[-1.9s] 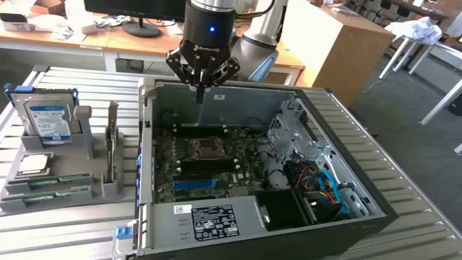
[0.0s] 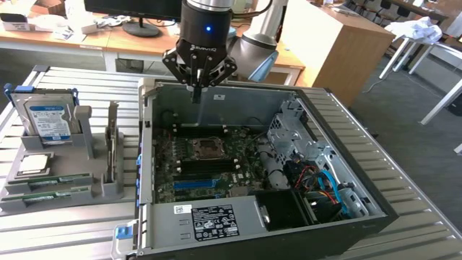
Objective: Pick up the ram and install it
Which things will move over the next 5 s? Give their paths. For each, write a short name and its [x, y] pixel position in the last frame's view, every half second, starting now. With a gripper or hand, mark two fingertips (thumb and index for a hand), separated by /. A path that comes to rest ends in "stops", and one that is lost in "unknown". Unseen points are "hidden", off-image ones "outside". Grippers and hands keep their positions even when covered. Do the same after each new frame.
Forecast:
gripper: [196, 101]/[195, 101] [194, 101]/[194, 101] [192, 100]/[191, 100] [190, 100]/[190, 100] [189, 100]/[189, 100] [188, 100]/[188, 100] stops

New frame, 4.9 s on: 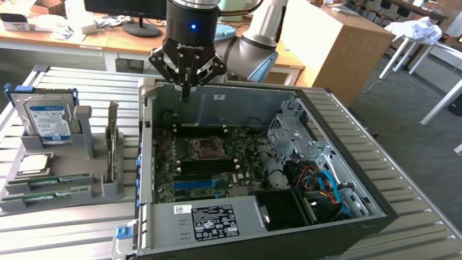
gripper: [185, 100]/[185, 100] [184, 100]/[184, 100] [183, 100]/[183, 100] [182, 100]/[182, 100] [181, 100]/[181, 100] [179, 100]/[179, 100] [176, 100]/[176, 100] [172, 100]/[172, 100] [169, 100]/[169, 100] [167, 99]/[167, 99] [165, 99]/[165, 99]

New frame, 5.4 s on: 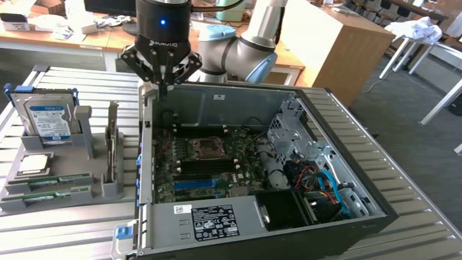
gripper: [163, 99]/[163, 99] [161, 99]/[161, 99] [160, 99]/[159, 99] [158, 99]/[158, 99] [156, 99]/[156, 99] [154, 99]/[154, 99] [153, 99]/[153, 99] [151, 99]/[151, 99] [148, 99]/[148, 99] [146, 99]/[146, 99] [144, 98]/[144, 98]

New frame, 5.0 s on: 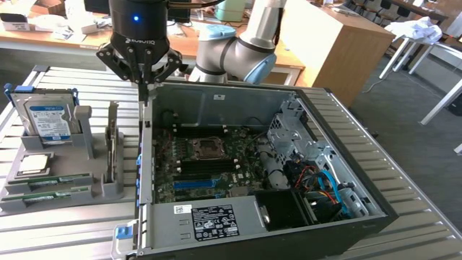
gripper: [144, 98]/[144, 98] [142, 98]/[142, 98] [141, 98]/[140, 98] [139, 98]/[139, 98] [137, 98]/[137, 98] [135, 98]/[134, 98] [132, 98]/[132, 98] [130, 98]/[130, 98] [128, 98]/[128, 98] [126, 98]/[126, 98] [124, 98]/[124, 98]

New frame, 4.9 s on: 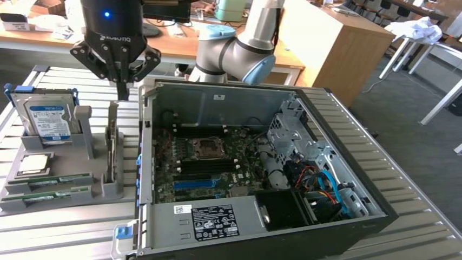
gripper: [124, 98]/[124, 98] [122, 97]/[122, 97] [119, 97]/[119, 97] [117, 97]/[117, 97] [115, 97]/[115, 97] [113, 97]/[113, 97] [110, 97]/[110, 97] [108, 97]/[108, 97] [106, 97]/[106, 97] [104, 97]/[103, 97] [101, 97]/[101, 97]

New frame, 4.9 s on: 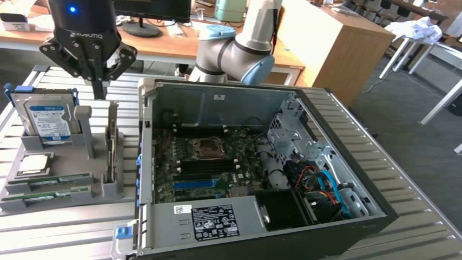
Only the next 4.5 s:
human hand: outside outside outside outside outside outside outside outside [223, 10]/[220, 14] [229, 14]/[232, 19]
gripper: [102, 97]/[102, 97] [99, 97]/[99, 97] [97, 96]/[97, 96] [94, 96]/[94, 96] [91, 96]/[91, 96] [88, 96]/[87, 96] [83, 96]/[83, 96] [79, 96]/[79, 96] stops

